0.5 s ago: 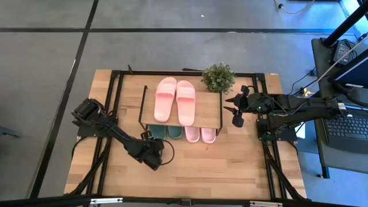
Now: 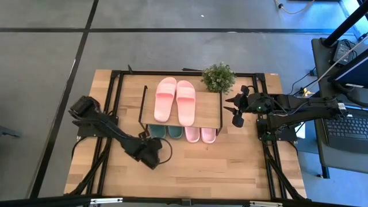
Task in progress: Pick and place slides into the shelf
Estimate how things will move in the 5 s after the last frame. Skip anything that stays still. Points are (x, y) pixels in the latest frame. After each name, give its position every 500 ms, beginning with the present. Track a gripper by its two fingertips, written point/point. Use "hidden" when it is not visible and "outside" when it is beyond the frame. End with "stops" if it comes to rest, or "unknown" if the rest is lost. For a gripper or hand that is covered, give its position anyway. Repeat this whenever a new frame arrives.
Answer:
robot's left gripper: (157, 145)/(159, 150) (157, 126)/(159, 133) (143, 106)/(144, 112) (136, 100)/(137, 106) (141, 104)/(141, 111) (145, 108)/(145, 115) stops
robot's right gripper: (223, 107)/(225, 101) (223, 105)/(224, 98) (235, 94)/(237, 88) (235, 92)/(237, 86) (241, 94)/(243, 89) (247, 97)/(249, 91) (247, 98)/(249, 92) (238, 98)/(240, 92) (236, 98)/(238, 92) stops

